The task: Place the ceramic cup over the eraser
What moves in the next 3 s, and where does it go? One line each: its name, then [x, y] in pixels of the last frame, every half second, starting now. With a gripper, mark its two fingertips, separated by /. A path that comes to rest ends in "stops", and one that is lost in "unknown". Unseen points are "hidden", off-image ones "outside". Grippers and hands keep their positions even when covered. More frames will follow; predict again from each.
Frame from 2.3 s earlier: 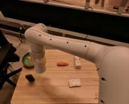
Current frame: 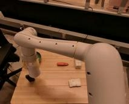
white ceramic cup: [33, 70] [33, 70] [32, 70] [30, 71] [27, 72] [27, 74] [28, 75]
robot's right gripper: [33, 69]/[31, 69] [32, 70]/[31, 70] [31, 70]/[30, 70] [28, 70]/[27, 70] [26, 72]/[25, 72] [30, 73]/[20, 74] [35, 73]/[17, 74]

